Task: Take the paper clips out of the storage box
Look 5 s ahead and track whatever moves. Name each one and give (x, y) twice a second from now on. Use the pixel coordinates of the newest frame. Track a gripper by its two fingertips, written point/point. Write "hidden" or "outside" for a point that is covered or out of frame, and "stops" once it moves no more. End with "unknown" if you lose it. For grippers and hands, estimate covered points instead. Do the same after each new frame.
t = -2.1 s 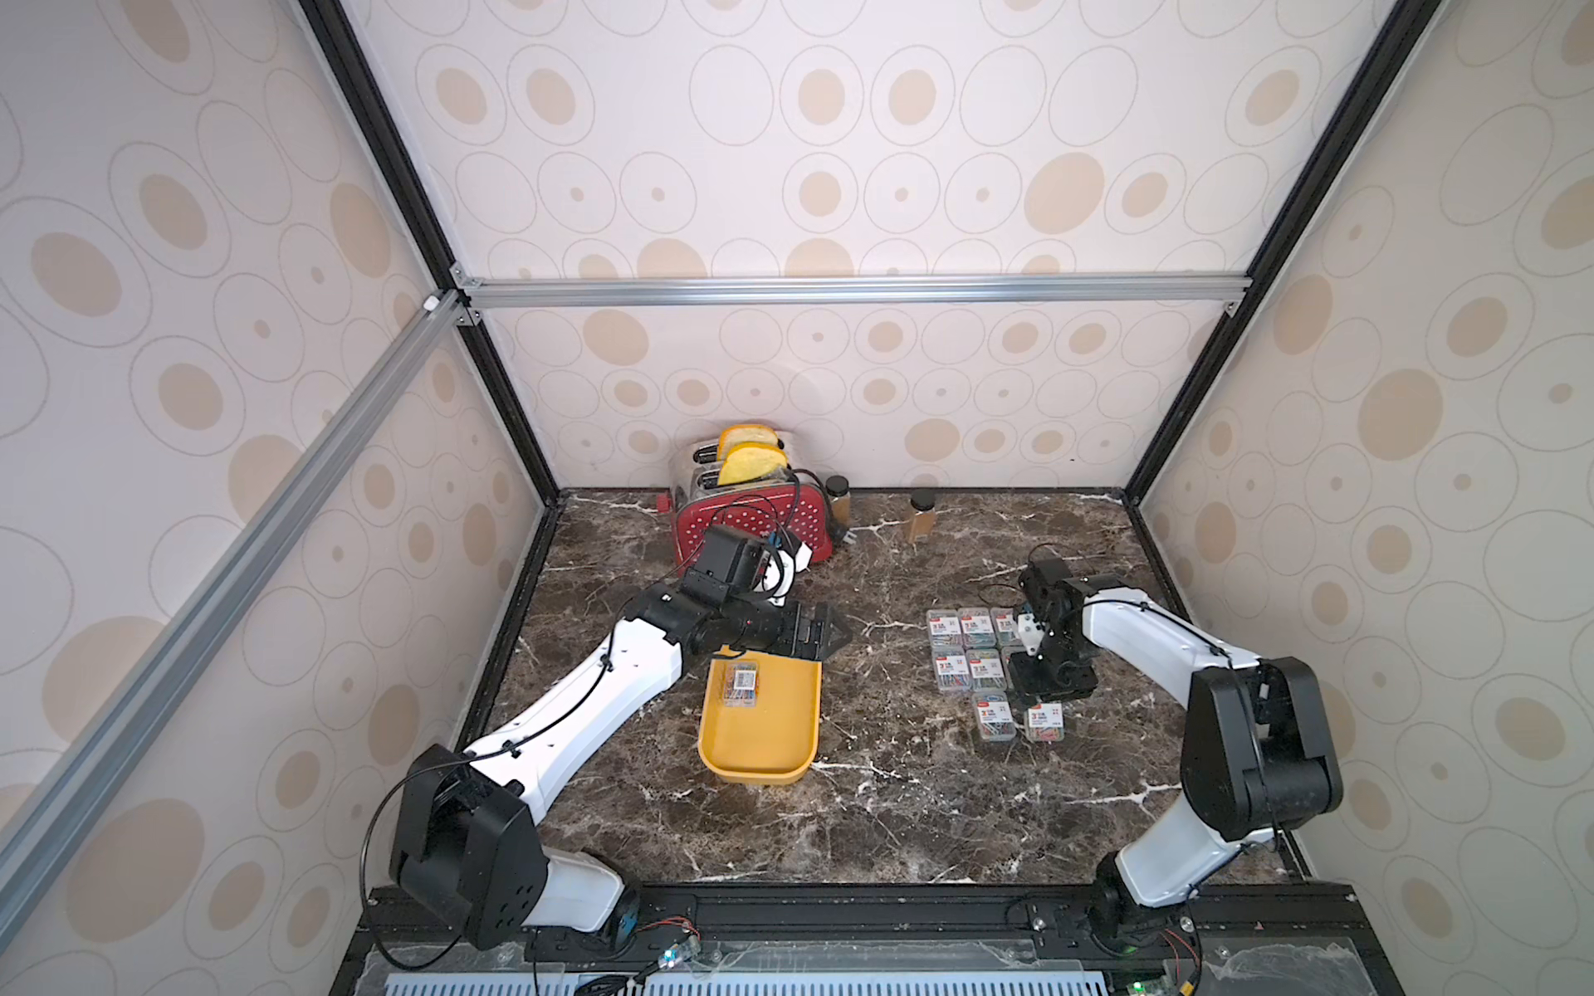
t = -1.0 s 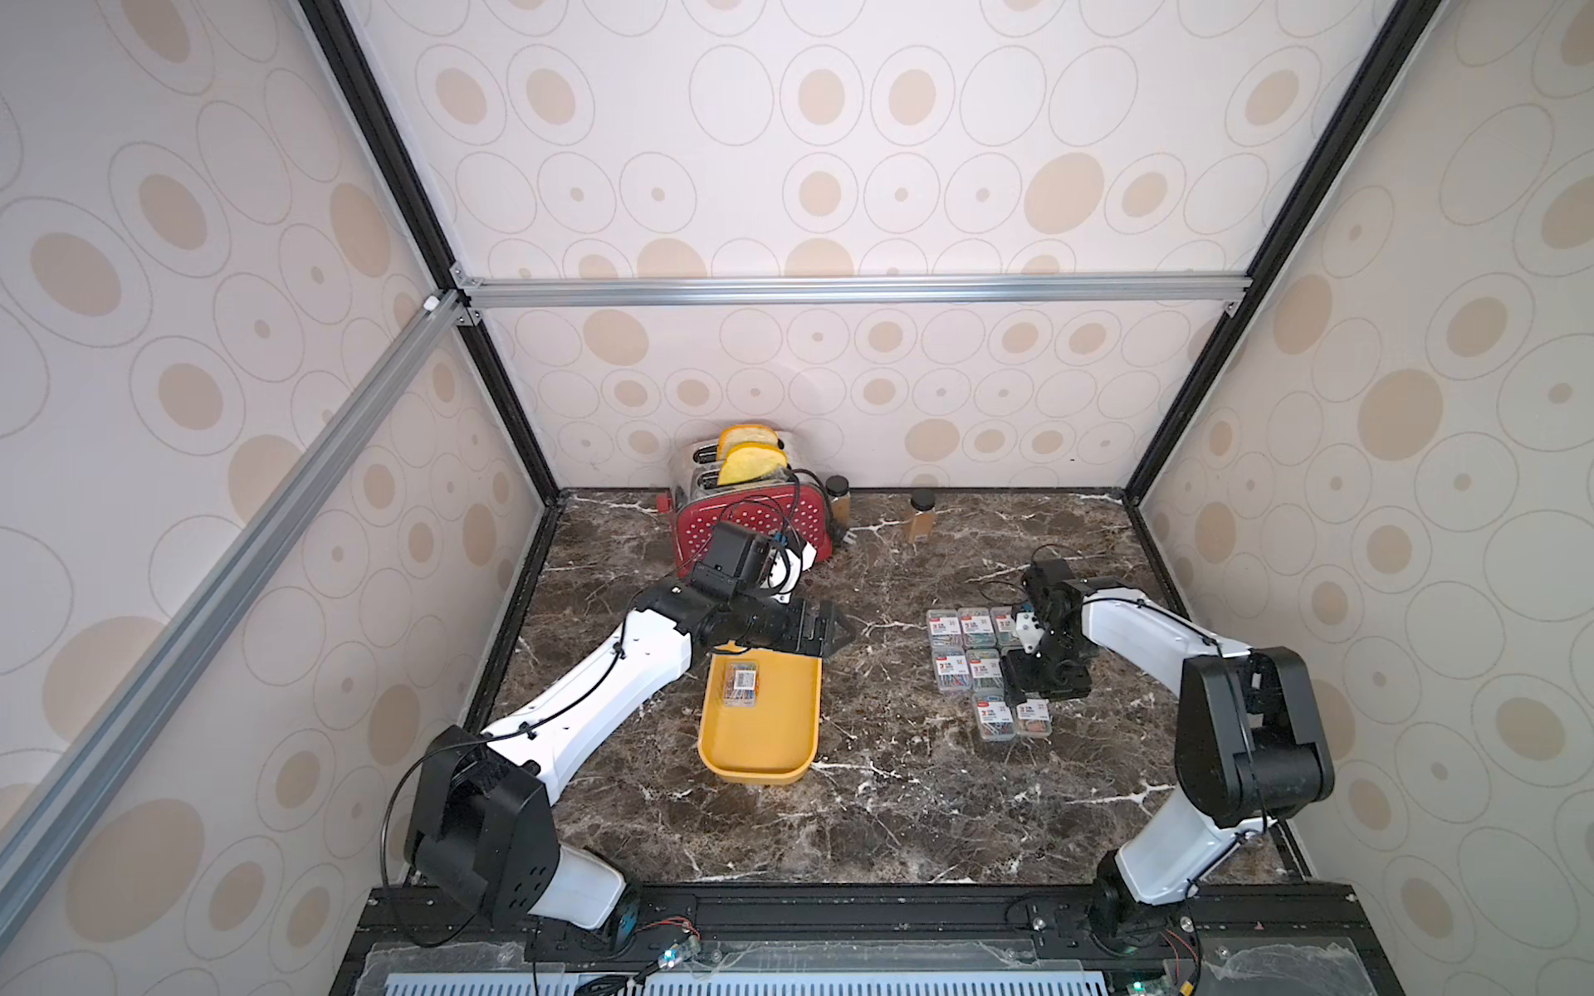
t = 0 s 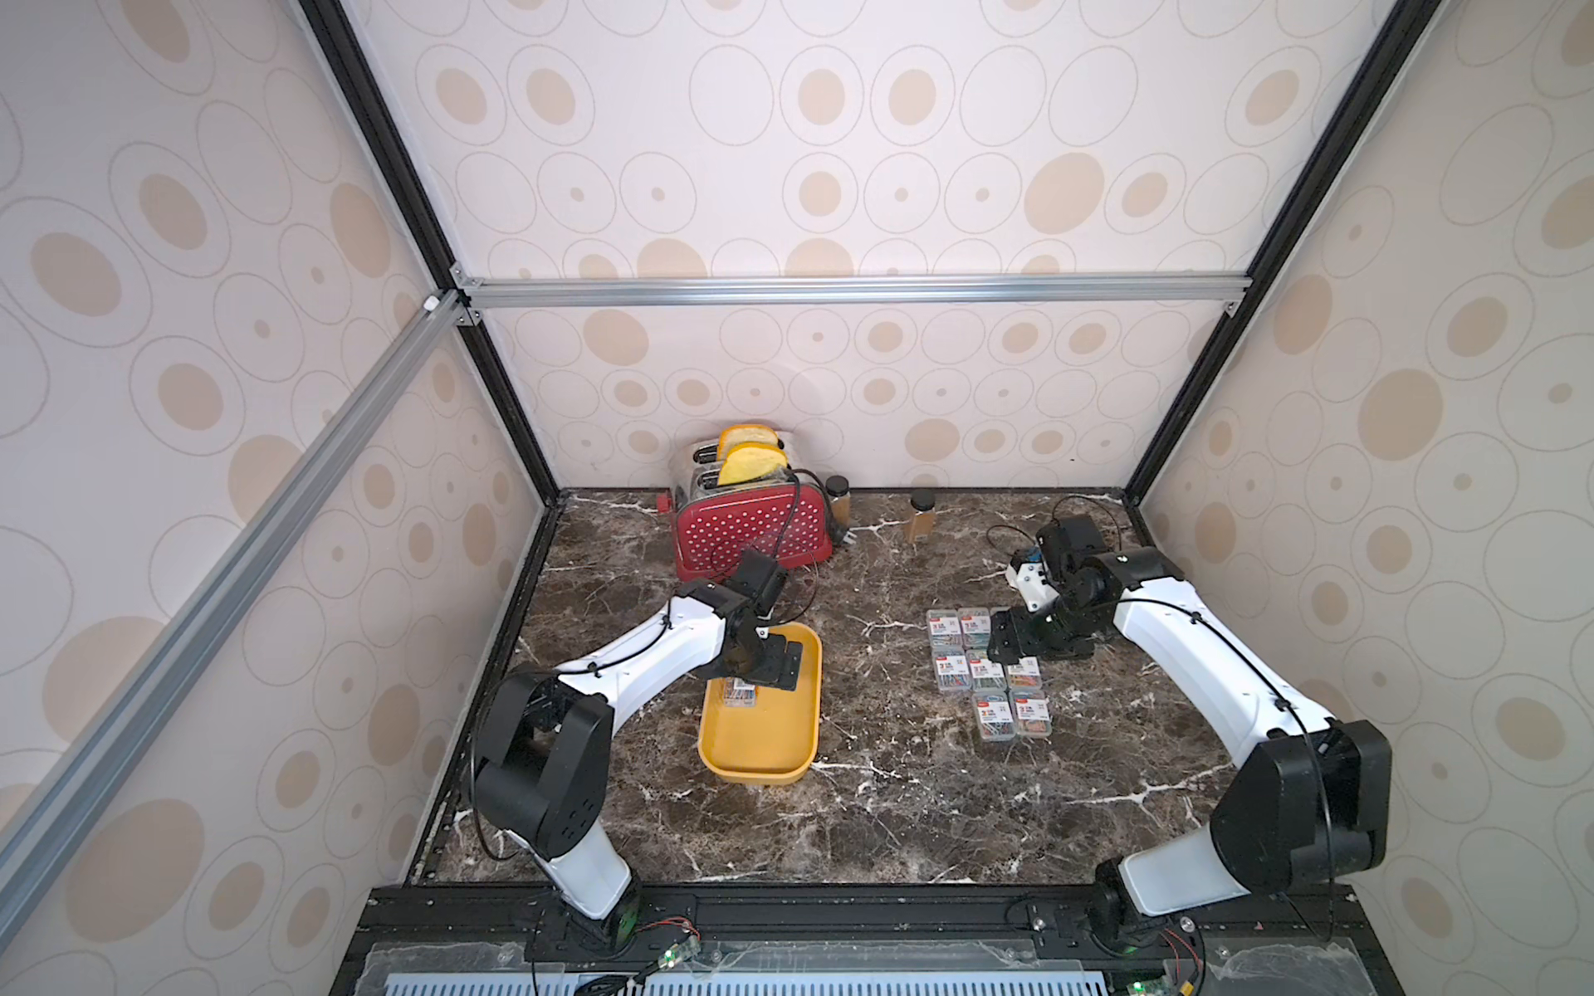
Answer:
clear paper clip box: (740, 690) (736, 688) (741, 687) (745, 687) (745, 687) (763, 670) (834, 614) (871, 584) (876, 583) (881, 593) (899, 592)
left gripper: (765, 690)/(765, 672) (750, 693)/(752, 676) (746, 696)/(749, 677) (746, 697)/(748, 677) (742, 697)/(745, 677) (763, 679)/(765, 662) (842, 620)/(841, 606) (883, 585)/(881, 572) (886, 581)/(883, 567) (883, 584)/(879, 564) (876, 599)/(871, 579)
right gripper: (989, 657)/(989, 640) (985, 654)/(985, 636) (982, 652)/(982, 635) (981, 653)/(981, 636) (979, 654)/(979, 637) (966, 640)/(966, 622) (917, 592)/(919, 575) (882, 562)/(885, 543) (868, 556)/(870, 537) (872, 567)/(873, 549) (891, 569)/(888, 555)

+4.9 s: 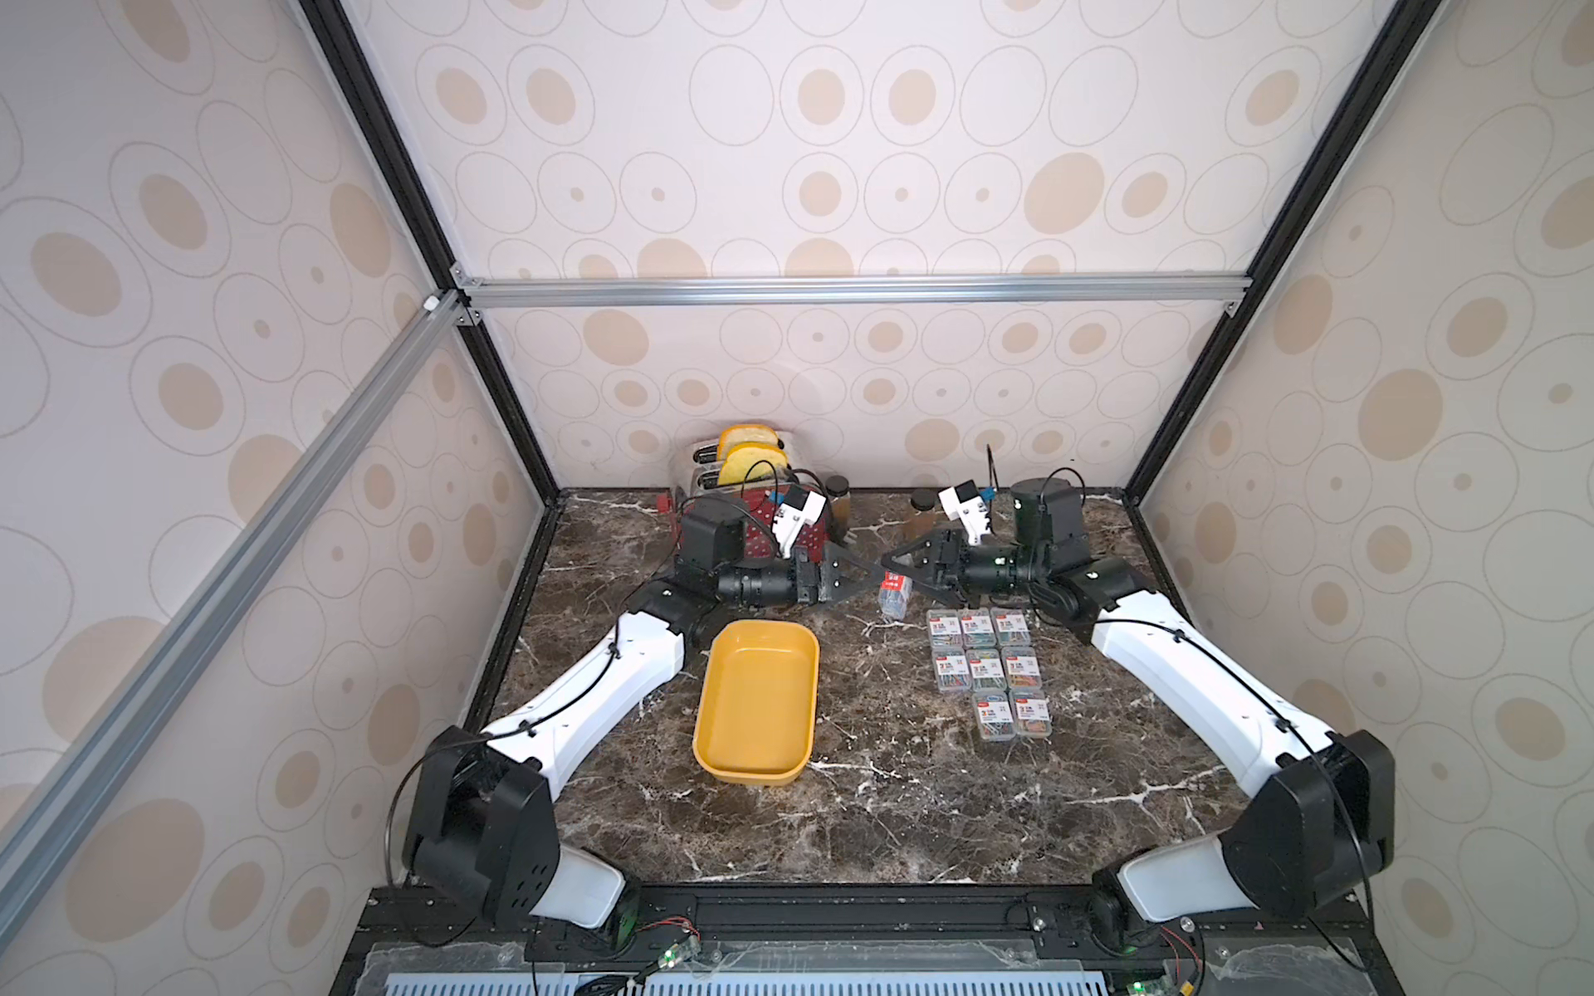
clear paper clip box: (894, 593) (912, 590) (909, 588) (905, 588) (900, 584) (894, 583) (874, 577) (869, 602) (873, 646) (876, 669) (879, 676)
left gripper: (874, 585)/(869, 565) (882, 637)/(874, 618) (907, 635)/(883, 618) (914, 607)/(886, 596) (912, 594)/(885, 582) (909, 593)/(879, 580) (882, 589)/(858, 575) (870, 614)/(857, 598) (867, 658)/(869, 641) (873, 677)/(876, 660) (878, 682)/(881, 664)
right gripper: (882, 568)/(882, 555) (917, 573)/(904, 555) (914, 571)/(902, 553) (912, 570)/(898, 553) (916, 582)/(895, 551) (917, 585)/(894, 550) (927, 580)/(908, 550) (934, 613)/(920, 588) (938, 671)/(930, 652) (895, 702)/(898, 679) (878, 703)/(885, 680)

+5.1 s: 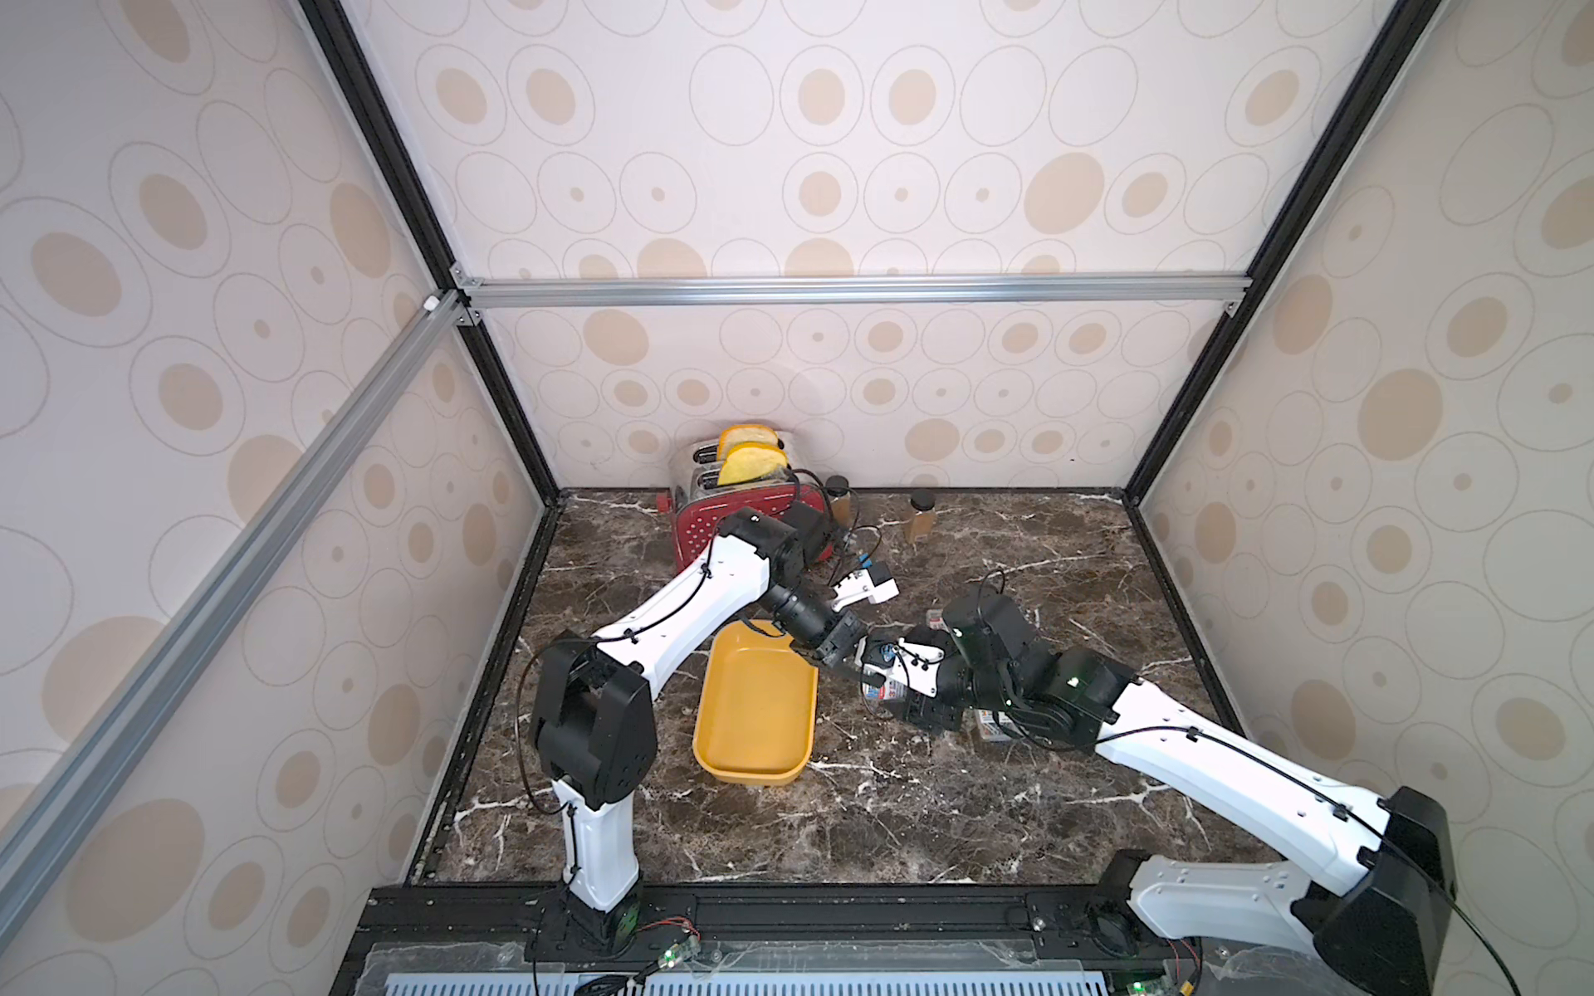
clear paper clip box: (879, 677) (884, 675) (909, 702) (941, 730) (941, 731) (941, 732) (941, 729) (941, 727) (948, 726) stops
left gripper: (879, 682)/(882, 665) (884, 685)/(889, 660) (854, 632)/(852, 613) (869, 642)/(864, 625) (872, 648)/(867, 631) (875, 653)/(871, 637) (886, 700)/(885, 686) (904, 739)/(908, 726) (919, 741)/(924, 728) (928, 736)/(932, 724) (916, 729)/(921, 715)
right gripper: (877, 702)/(884, 680) (877, 695)/(887, 680) (907, 725)/(917, 710) (927, 745)/(929, 722) (926, 739)/(928, 718) (924, 734)/(927, 714) (940, 707)/(940, 687) (965, 693)/(962, 673) (974, 697)/(971, 677) (973, 701)/(970, 681) (966, 725)/(965, 705)

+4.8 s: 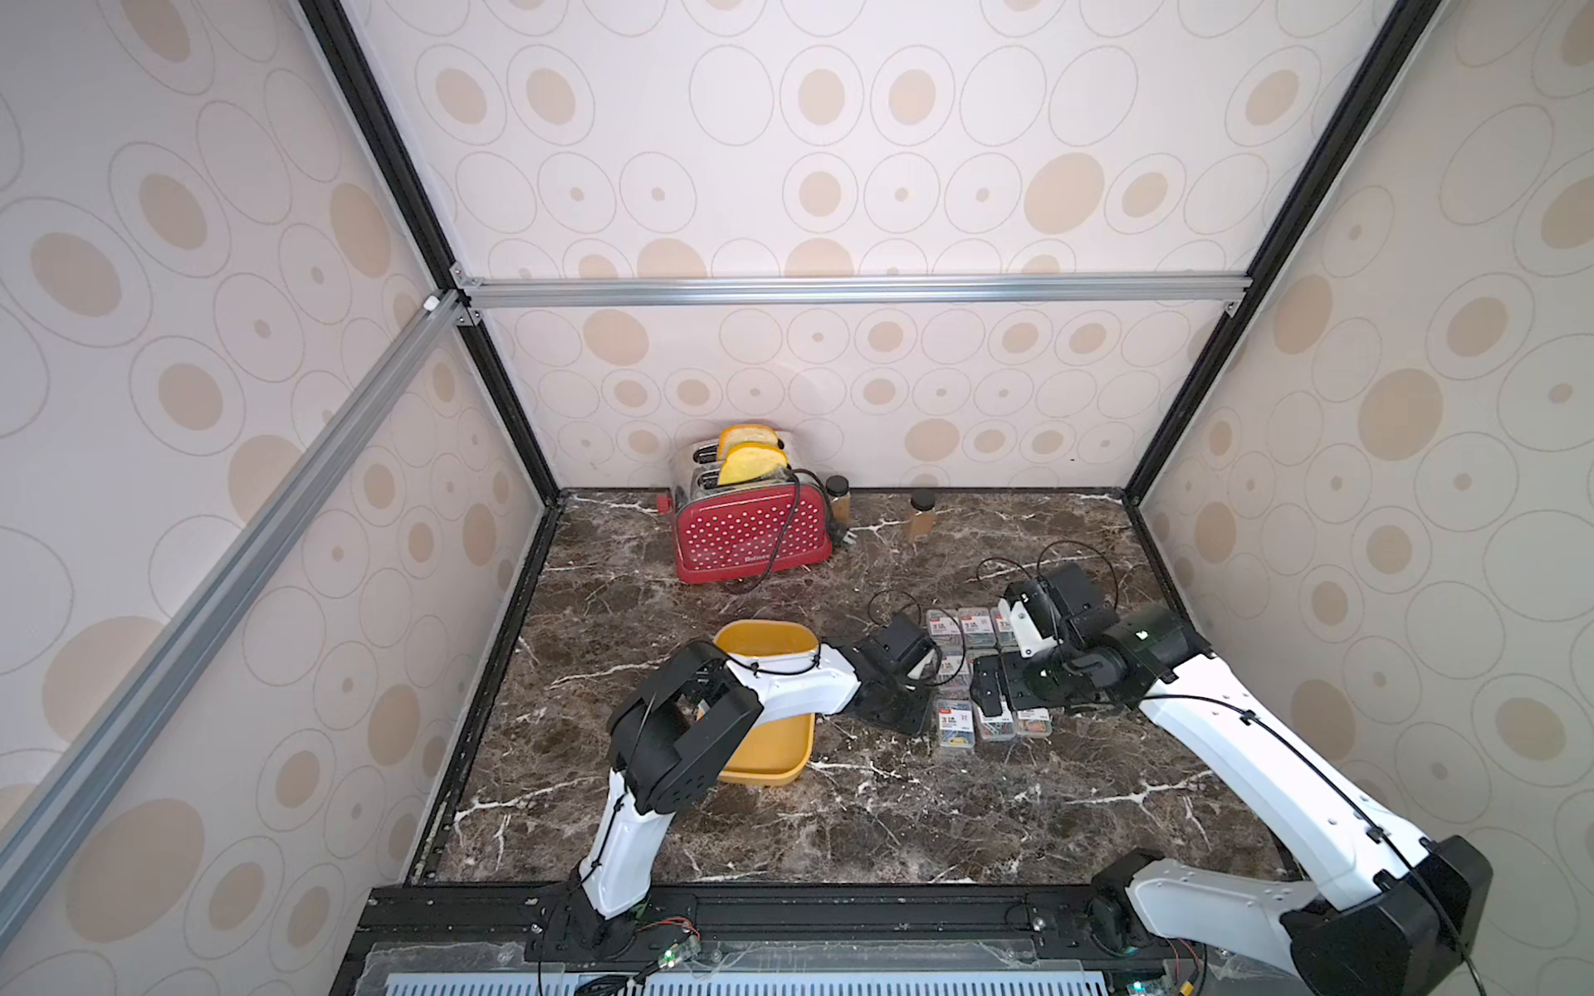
left gripper: (929, 735)/(934, 722) (897, 720)/(902, 705) (884, 712)/(889, 697) (884, 712)/(889, 697) (887, 713)/(892, 699) (902, 719)/(907, 705) (917, 725)/(921, 712) (927, 722)/(932, 710) (934, 725)/(939, 712) (871, 672)/(870, 657) (762, 650)/(758, 633)
right gripper: (971, 702)/(969, 682) (959, 759)/(959, 740) (944, 757)/(947, 735) (947, 753)/(948, 732) (951, 744)/(950, 724) (960, 717)/(958, 697) (969, 690)/(966, 670) (974, 690)/(971, 670) (976, 695)/(974, 675) (991, 694)/(988, 674) (1018, 675)/(1017, 656)

